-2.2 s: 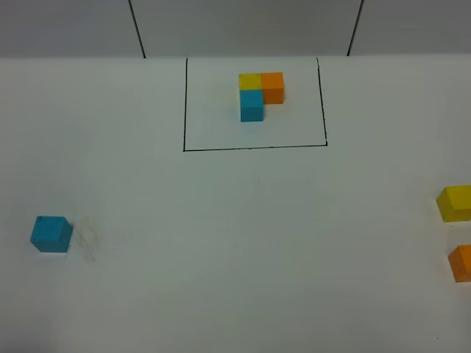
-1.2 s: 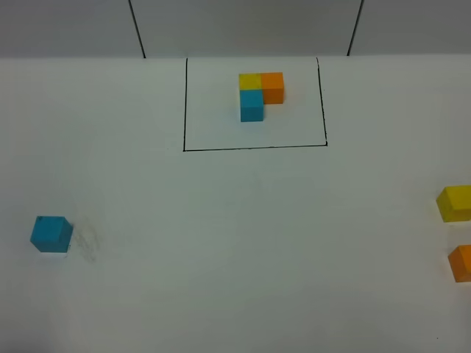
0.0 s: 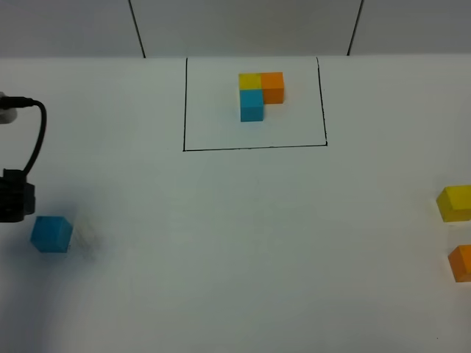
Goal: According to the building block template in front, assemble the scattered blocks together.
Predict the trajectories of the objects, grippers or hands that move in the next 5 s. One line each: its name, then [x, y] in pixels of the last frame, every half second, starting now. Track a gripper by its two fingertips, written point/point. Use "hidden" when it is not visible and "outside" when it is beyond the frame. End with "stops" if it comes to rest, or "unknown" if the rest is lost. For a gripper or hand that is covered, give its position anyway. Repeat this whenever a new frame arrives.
blue cube: [52, 234] [52, 234] [52, 234] [52, 234] [58, 218] [128, 186] [216, 197] [247, 224] [250, 236] [252, 243] [252, 243]
left gripper: [15, 219]/[0, 219] [61, 223]/[2, 223] [67, 228]/[10, 229] [74, 233]/[18, 234] [77, 220]/[36, 219] [137, 194]/[115, 179] [220, 208]/[211, 185] [249, 235]/[246, 211] [252, 248]/[250, 223] [230, 228]/[223, 209] [165, 147]/[140, 149]

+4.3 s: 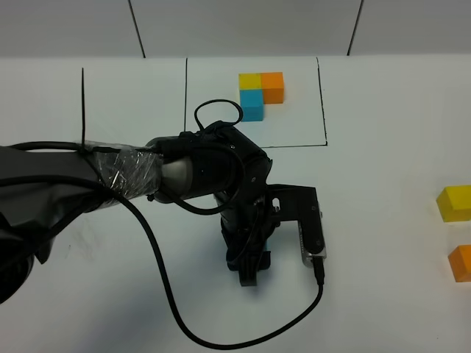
left gripper: [254, 257]/[252, 231] [189, 176]/[170, 171] [124, 96]/[87, 110] outside outside outside outside outside outside outside outside

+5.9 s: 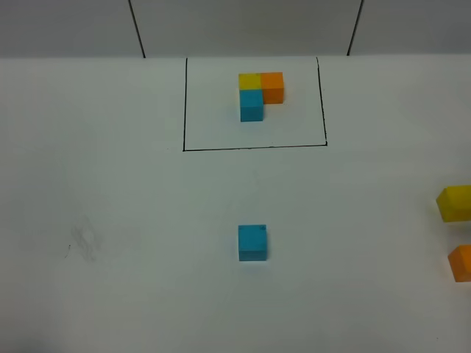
yellow cube: [456, 204] [456, 204] [456, 204] [457, 203] [450, 193] [380, 161] [292, 168] [258, 190] [254, 198] [252, 209] [251, 215]
right gripper: outside [453, 184]/[470, 184] [444, 201]/[470, 200] [438, 207]/[470, 205] [437, 195]/[462, 193] [364, 161]/[397, 161] [275, 170]/[309, 169] [241, 193]/[274, 191] [238, 201]/[270, 199] [236, 213]/[268, 212] [235, 220]/[267, 219]

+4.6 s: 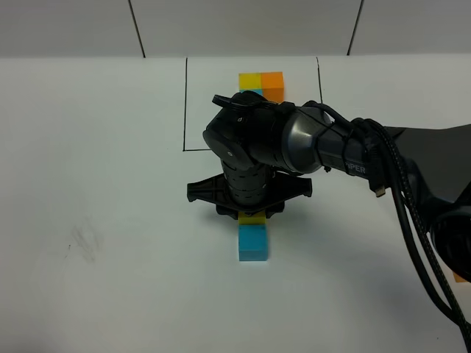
right gripper: [236, 215]/[268, 214] [235, 221]/[267, 220] [235, 222]/[266, 221] [228, 213]/[284, 207] [325, 117]/[388, 110] [403, 42]/[467, 35] outside [470, 247]/[470, 247] [458, 252]/[470, 252] [449, 263]/[470, 263] [455, 265]/[467, 259]

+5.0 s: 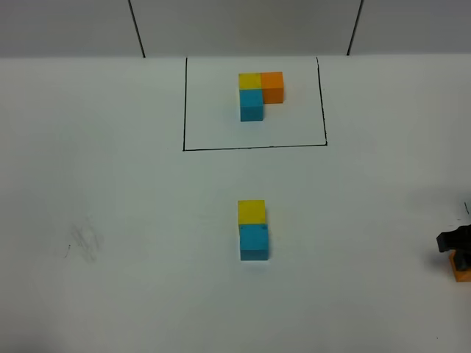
orange cube: [469, 263] [417, 242] [365, 221] [313, 200] [288, 204] [282, 210] [280, 215] stops
right gripper: [459, 267]/[470, 261] [411, 249]/[418, 237] [362, 231]/[365, 214] [314, 213]/[312, 190] [290, 216]/[286, 193] [284, 222]/[280, 200] [282, 226]/[278, 205] [279, 227]/[275, 206] [292, 223]/[286, 201] [321, 214]/[310, 193] outside

